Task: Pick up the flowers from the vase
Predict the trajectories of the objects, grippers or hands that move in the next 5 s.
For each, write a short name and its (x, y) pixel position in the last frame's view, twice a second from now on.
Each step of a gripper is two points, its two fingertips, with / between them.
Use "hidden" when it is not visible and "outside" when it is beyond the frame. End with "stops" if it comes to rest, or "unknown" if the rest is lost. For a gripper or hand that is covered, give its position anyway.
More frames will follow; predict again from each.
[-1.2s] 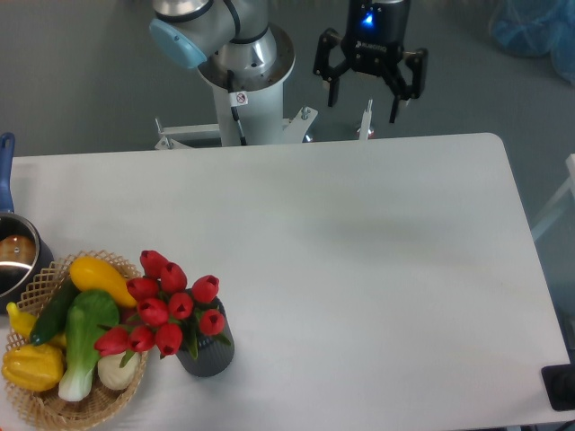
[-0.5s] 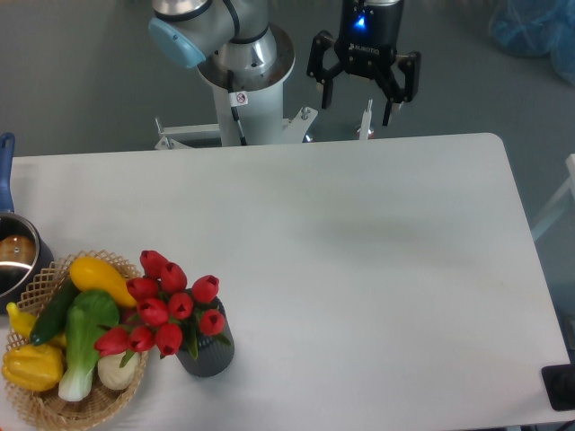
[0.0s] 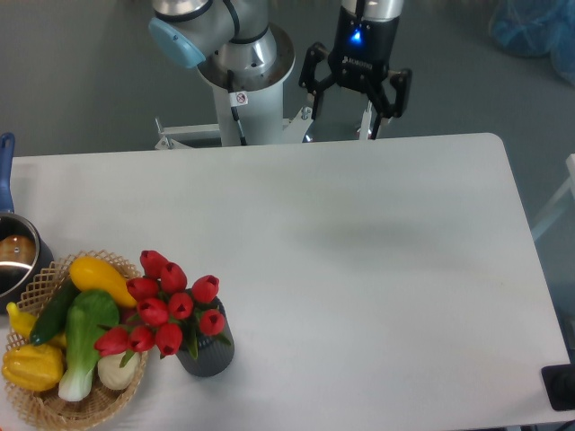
gripper: (370, 138)/(316, 120) (353, 161)/(303, 138) (319, 222)/(275, 192) (282, 247)/(241, 212) (245, 282)/(205, 242) (231, 300)/(190, 261) (221, 311)/(178, 272) (218, 320)/(175, 279) (211, 327)/(169, 285) (204, 327)/(164, 285) (199, 325)/(165, 291)

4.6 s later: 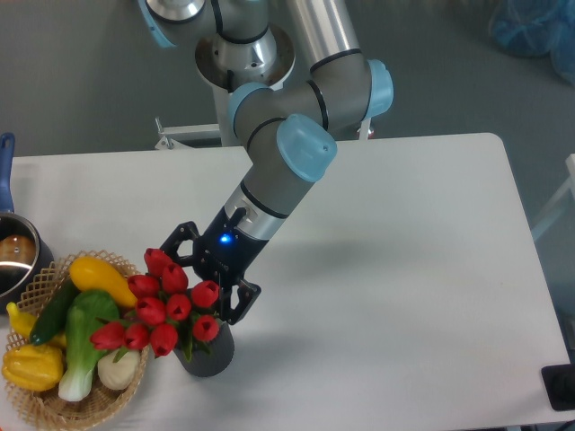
red tulip bouquet: (166, 312) (163, 311) (159, 310) (153, 311) (151, 306) (153, 290) (160, 263) (159, 242) (158, 227) (190, 222) (289, 199)
gripper: (205, 327)/(164, 285) (197, 325)/(166, 294) (192, 323)/(168, 299) (186, 321)/(168, 303) (182, 316)/(165, 299) (186, 306)/(169, 289) (196, 280)/(177, 261) (185, 265)/(165, 245) (183, 257)/(161, 236) (212, 253)/(188, 232) (308, 228)/(281, 212)

